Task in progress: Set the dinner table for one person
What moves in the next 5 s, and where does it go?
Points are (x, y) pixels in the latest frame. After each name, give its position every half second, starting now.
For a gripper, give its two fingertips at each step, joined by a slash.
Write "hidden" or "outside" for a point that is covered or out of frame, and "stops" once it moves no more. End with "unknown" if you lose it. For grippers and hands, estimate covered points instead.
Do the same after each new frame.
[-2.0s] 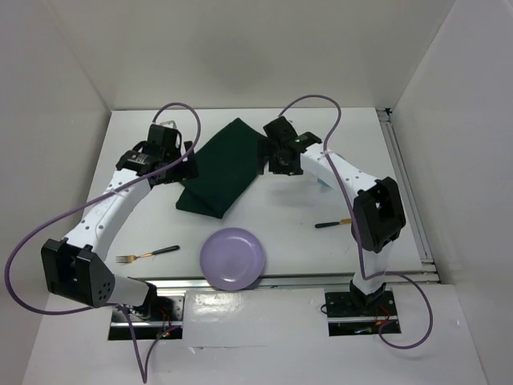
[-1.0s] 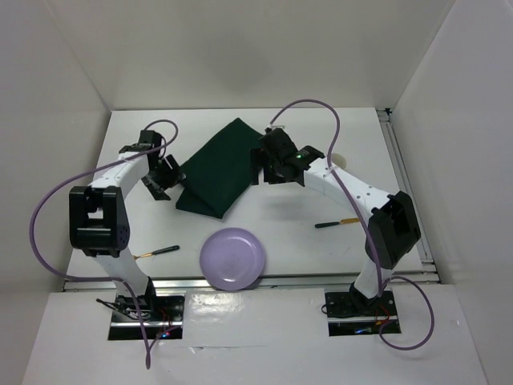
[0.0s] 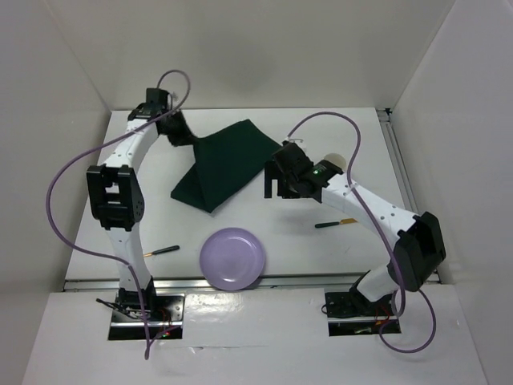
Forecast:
dark green cloth placemat: (227, 164) (244, 183) (249, 184) (250, 184) (248, 180) (236, 164) (228, 169) (229, 172) (230, 172) (241, 171) (244, 171)
robot's left gripper: (198, 142)/(198, 142) (241, 170)/(260, 173) (170, 184)/(187, 175) (173, 197)/(191, 185) (184, 191)/(184, 191) (165, 168)/(165, 168) (156, 198)/(173, 186) (159, 167)/(159, 167) (177, 184)/(177, 184) (188, 182)/(188, 182) (175, 164)/(192, 158)
robot's right gripper: (269, 193)/(295, 192) (286, 196)/(313, 200) (285, 218)/(309, 228) (288, 236)/(306, 253) (288, 237)/(288, 237) (278, 178)/(279, 178) (287, 200)/(299, 206) (278, 168)/(278, 168) (272, 178)/(272, 178) (285, 177)/(285, 177) (266, 157)/(284, 161)

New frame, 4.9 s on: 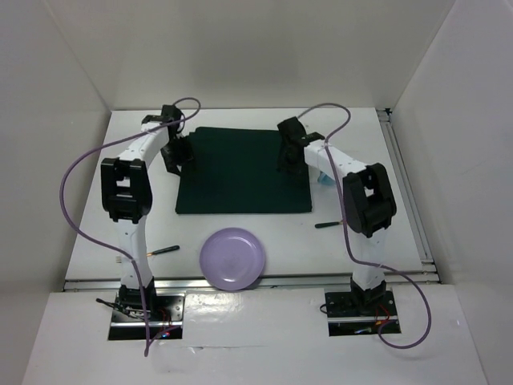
purple plate: (232, 258) (232, 258) (231, 257) (225, 243) (235, 168) (239, 163) stops
gold fork with dark handle: (148, 254) (148, 254) (148, 254) (148, 254) (148, 254) (148, 254) (148, 254) (148, 254) (148, 254) (148, 240) (174, 176)
robot's left gripper: (180, 174)/(194, 170) (157, 170)/(177, 162) (160, 191)/(179, 184) (155, 191)/(174, 183) (142, 182)/(161, 172) (141, 184)/(160, 174) (141, 190)/(157, 181) (156, 251)/(169, 232) (161, 253)/(172, 235) (166, 245)/(167, 244) (171, 182)/(174, 181)
robot's right gripper: (279, 170)/(287, 172) (247, 218)/(271, 215) (250, 259)/(268, 258) (254, 239)/(254, 239) (261, 167)/(261, 167) (261, 167)/(268, 170) (261, 162)/(275, 166) (263, 168)/(279, 170) (269, 176)/(285, 178) (273, 175)/(289, 177) (288, 169)/(304, 173)

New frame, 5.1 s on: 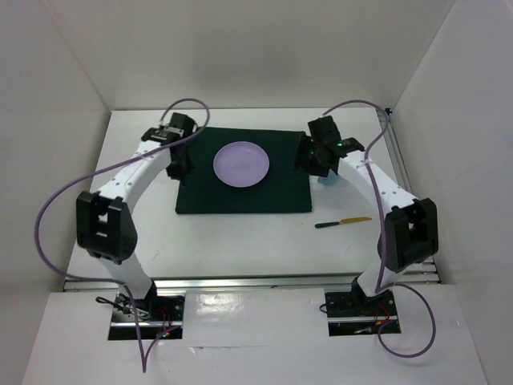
gold fork with dark handle: (180, 164) (197, 171) (202, 173) stops
light blue mug: (332, 169) (332, 169) (332, 169) (329, 162) (309, 133) (293, 136) (288, 136) stops
gold knife with dark handle: (343, 222) (343, 222) (343, 222) (343, 222) (343, 222) (343, 222) (343, 222) (343, 222) (343, 222) (342, 219) (335, 204)
robot's left gripper: (180, 178)/(183, 177) (196, 184)/(199, 184) (193, 187)/(206, 188) (186, 166)/(206, 166) (175, 178)/(197, 174) (180, 187)/(201, 184) (176, 182)/(199, 179) (173, 168)/(200, 166) (177, 171)/(203, 169) (174, 174)/(201, 171) (174, 175)/(200, 173)
robot's right gripper: (294, 168)/(311, 172) (351, 152)/(370, 166) (343, 157)/(361, 170) (343, 166)/(343, 166) (321, 133)/(321, 133) (301, 137)/(302, 137) (288, 127)/(309, 134) (316, 176)/(336, 191) (326, 219)/(337, 232) (326, 221)/(330, 227) (326, 216)/(328, 218)

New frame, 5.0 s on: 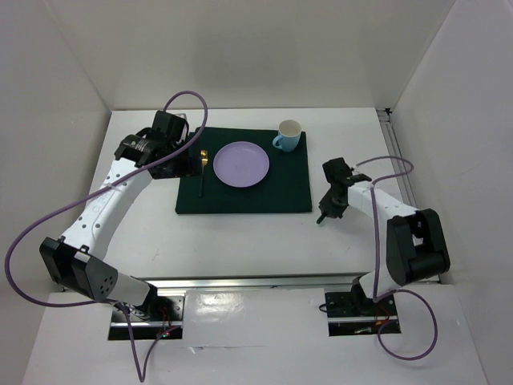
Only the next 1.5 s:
gold knife with dark handle: (334, 203) (296, 188) (287, 179) (287, 179)
robot's right gripper: (325, 213)/(327, 214) (296, 201)/(299, 202) (288, 192)/(291, 192) (281, 185)/(304, 187)

